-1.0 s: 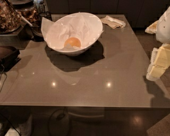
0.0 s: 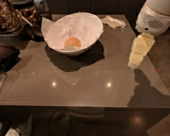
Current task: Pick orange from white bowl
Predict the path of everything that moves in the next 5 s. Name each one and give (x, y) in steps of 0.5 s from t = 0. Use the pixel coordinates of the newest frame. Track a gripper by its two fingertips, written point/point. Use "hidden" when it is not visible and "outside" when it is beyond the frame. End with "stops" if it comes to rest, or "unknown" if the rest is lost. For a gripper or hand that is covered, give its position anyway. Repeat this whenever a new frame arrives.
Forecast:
robot gripper with yellow fingers: (132, 66)/(137, 28) (128, 63)/(134, 25) (118, 55)/(127, 21) (106, 45)/(117, 15) (98, 42)/(111, 14) (90, 40)/(104, 15) (83, 39)/(99, 16) (75, 39)/(93, 19) (68, 39)/(88, 23) (64, 41)/(83, 28) (62, 42)/(80, 32)

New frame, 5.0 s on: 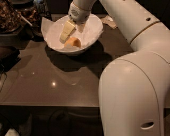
orange: (73, 45) (73, 45) (73, 45) (73, 45) (73, 45) (72, 44) (69, 40) (67, 38) stops
robot gripper with yellow fingers: (62, 42)/(80, 32) (63, 44)/(80, 35) (63, 46)/(81, 39) (65, 49)/(81, 43) (67, 50)/(80, 44) (67, 50)/(78, 44) (66, 47)/(75, 40) (64, 45)/(73, 38) (63, 44)/(71, 37) (64, 45)/(72, 37) (64, 47)/(72, 38)

